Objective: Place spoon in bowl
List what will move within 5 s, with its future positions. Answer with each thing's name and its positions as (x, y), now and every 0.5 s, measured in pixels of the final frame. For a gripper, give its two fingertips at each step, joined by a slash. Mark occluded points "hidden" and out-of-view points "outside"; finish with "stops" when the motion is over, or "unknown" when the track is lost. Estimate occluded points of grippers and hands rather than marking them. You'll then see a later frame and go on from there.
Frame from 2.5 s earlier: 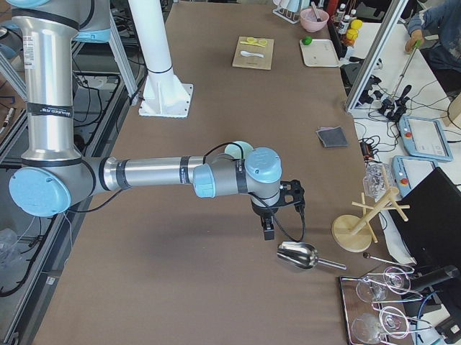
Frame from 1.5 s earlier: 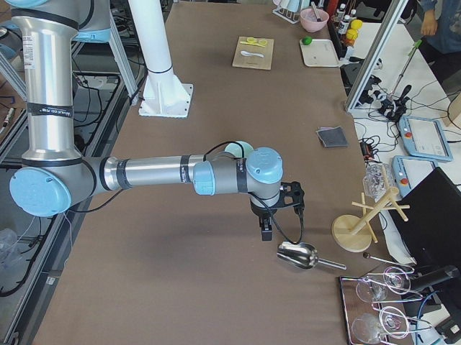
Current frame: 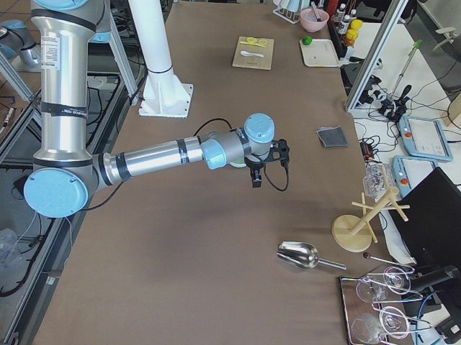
pale green bowl: (238, 154) (238, 154) (238, 154) (239, 152) (241, 131) (244, 104) (244, 101) stops
white spoon: (251, 54) (251, 54) (251, 54) (251, 54) (251, 54) (251, 54) (251, 54) (251, 56) (251, 60) (251, 71) (249, 90)
left gripper: (257, 188)/(256, 184) (251, 180)/(251, 175) (246, 173)/(246, 166) (244, 166)/(244, 163) (246, 144)/(246, 141) (248, 115)/(248, 112) (247, 111)/(247, 108) (248, 112)/(248, 109) (251, 122)/(251, 118) (255, 133)/(255, 129) (260, 147)/(261, 143)
right gripper: outside outside (265, 28)/(265, 25) (267, 32)/(267, 30) (266, 41)/(266, 39) (262, 51)/(262, 48) (258, 55)/(258, 52) (256, 59)/(256, 56) (257, 62)/(257, 59) (256, 70)/(256, 68) (253, 85)/(253, 83)

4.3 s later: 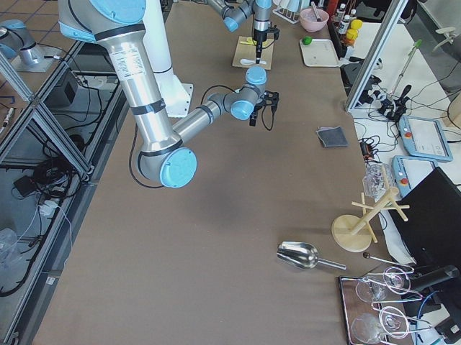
white spoon: (251, 62) (250, 81) (249, 99) stops
left gripper: (252, 127)/(253, 123) (258, 140)/(258, 137) (263, 154)/(263, 151) (268, 173)/(268, 168) (273, 215)/(273, 211) (274, 236)/(273, 232) (274, 252)/(274, 248) stops
right gripper: (258, 63)/(258, 61) (255, 78)/(255, 76) (253, 91)/(253, 88) (262, 72)/(262, 69) (267, 42)/(267, 40) outside outside outside outside outside outside

